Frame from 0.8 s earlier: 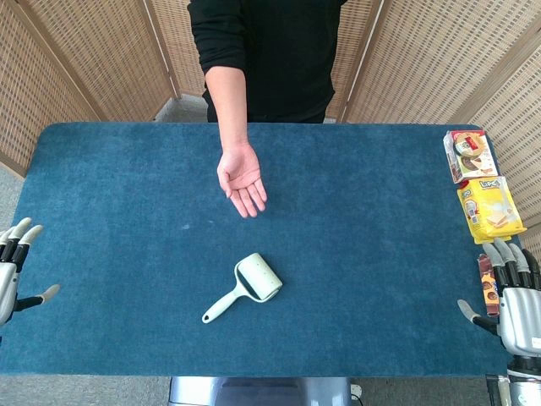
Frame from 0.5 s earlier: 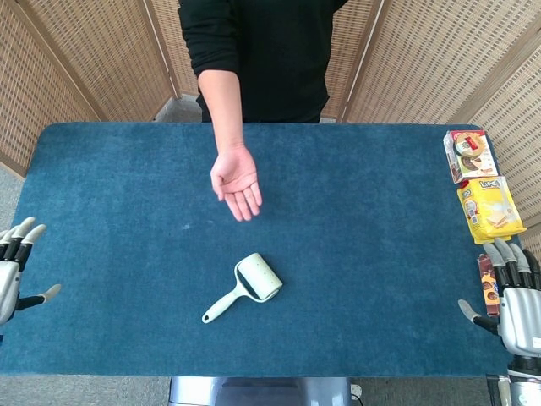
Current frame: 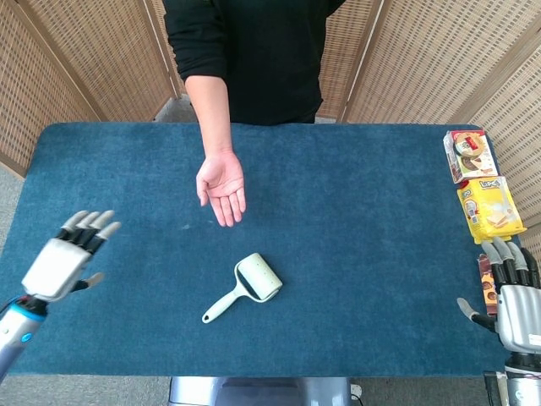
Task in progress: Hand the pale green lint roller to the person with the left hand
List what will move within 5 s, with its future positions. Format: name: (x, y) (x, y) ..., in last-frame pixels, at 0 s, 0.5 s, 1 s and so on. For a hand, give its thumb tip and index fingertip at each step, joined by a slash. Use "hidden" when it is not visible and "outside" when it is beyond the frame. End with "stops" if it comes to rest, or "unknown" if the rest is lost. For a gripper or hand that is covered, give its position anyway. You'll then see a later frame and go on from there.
pale green lint roller: (247, 285) (247, 285) (247, 285) (247, 285) (246, 287) (246, 289) (244, 289) (224, 255) (211, 218) (218, 209) (219, 205)
left robot hand: (103, 276)/(119, 224) (154, 275)/(187, 236) (191, 275)/(225, 246) (223, 279)/(254, 251) (246, 282)/(271, 260) (252, 284)/(270, 265) (249, 282)/(269, 261) (227, 248)/(247, 225) (211, 209)/(228, 183) (205, 198)/(232, 162) (130, 211)/(139, 154)
right robot hand: (458, 299)/(483, 241) (460, 298)/(486, 241) (462, 297)/(489, 239) (465, 296)/(492, 238) (466, 296)/(494, 238) (465, 297)/(492, 239) (462, 298)/(487, 241) stops
human hand: (203, 205)/(223, 226) (204, 206)/(225, 227) (203, 205)/(226, 226) (202, 204)/(227, 223) (203, 202)/(229, 221) (207, 199)/(230, 218) (211, 197)/(230, 217) (198, 203)/(223, 223) (194, 205)/(222, 228) (199, 202)/(231, 225) (198, 203)/(234, 223)

